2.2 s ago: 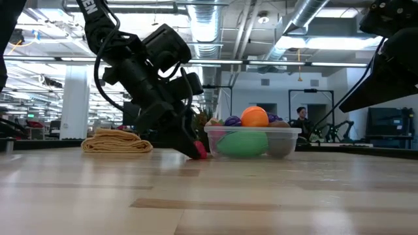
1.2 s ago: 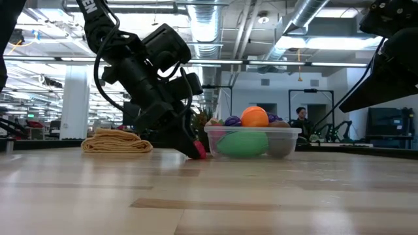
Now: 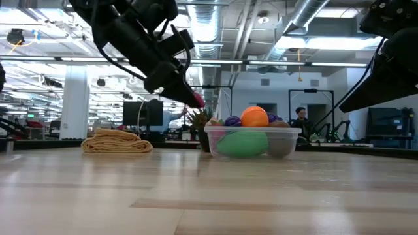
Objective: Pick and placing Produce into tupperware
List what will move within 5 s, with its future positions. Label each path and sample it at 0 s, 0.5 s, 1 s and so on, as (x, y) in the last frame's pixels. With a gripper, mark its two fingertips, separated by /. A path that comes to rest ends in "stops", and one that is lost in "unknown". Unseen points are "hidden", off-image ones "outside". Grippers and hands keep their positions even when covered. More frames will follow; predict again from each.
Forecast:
red toy strawberry: (197, 101) (209, 87) (223, 84) (237, 88) (239, 92) (236, 99) (233, 99) (233, 108) (234, 118) (233, 122) (233, 123)
robot's left gripper: (199, 104)/(199, 107) (212, 91)/(212, 93) (227, 87)/(228, 88) (241, 91)/(242, 91) (243, 100)/(244, 101) (239, 105)/(241, 106) (235, 103)/(240, 103) (241, 113)/(248, 113) (236, 123)/(242, 125) stops

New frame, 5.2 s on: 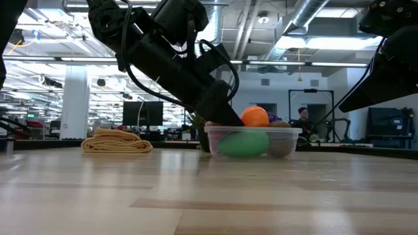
robot's left gripper: (236, 122)/(242, 126) (237, 113)/(244, 118) (239, 80)/(246, 85) (225, 30)/(230, 38) (196, 24)/(200, 37) (220, 7)/(224, 11) (192, 4)/outside (163, 3)/outside (150, 12)/(146, 5) (132, 20)/(128, 12) (133, 29)/(130, 22)
robot's right gripper: (341, 109)/(343, 106) (341, 109)/(343, 106) (341, 109)/(343, 106) (334, 101)/(335, 97) (336, 104)/(333, 94) (330, 99)/(323, 87) (321, 31)/(310, 30) outside outside/(266, 4) (309, 23)/(295, 33) (315, 36)/(301, 45)

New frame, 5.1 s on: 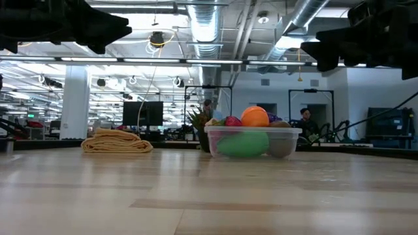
robot's left gripper: (133, 29)/(130, 23) (116, 30)/(112, 23) (112, 34)/(105, 28) (111, 42)/(104, 36) (111, 46)/(103, 39) (111, 43)/(103, 37) (111, 45)/(103, 39) (110, 38)/(102, 32) (110, 48)/(102, 43) (110, 58)/(101, 53) (110, 57)/(101, 53)
robot's right gripper: (315, 36)/(301, 45) (316, 41)/(301, 49) (320, 43)/(305, 51) (329, 28)/(312, 37) (348, 8)/(331, 17) (339, 36)/(326, 43) (335, 63)/(322, 68) (336, 54)/(325, 60) (345, 54)/(329, 59) stops

